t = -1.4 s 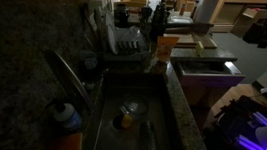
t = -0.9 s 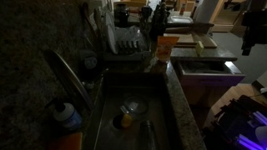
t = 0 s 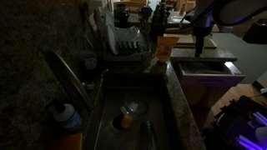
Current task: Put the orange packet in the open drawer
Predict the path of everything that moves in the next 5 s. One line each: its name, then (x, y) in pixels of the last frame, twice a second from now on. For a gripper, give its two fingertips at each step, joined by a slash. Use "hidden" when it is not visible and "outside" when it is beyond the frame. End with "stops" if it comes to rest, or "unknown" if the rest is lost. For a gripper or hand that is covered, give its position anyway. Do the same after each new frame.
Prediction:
orange packet: (166, 48) (166, 48) (166, 48) (168, 49) (168, 48) (169, 46) (175, 36) (188, 31) (207, 43) (213, 49) (212, 50)
gripper: (197, 45)/(197, 55) (187, 33)/(186, 45) (178, 36)/(174, 44) (173, 42)/(171, 50) (174, 47)/(174, 52) (173, 47)/(173, 48) (174, 39)/(174, 39) (191, 29)/(191, 29) (212, 41)/(212, 41) (217, 46)/(217, 46) (216, 47)/(216, 47)

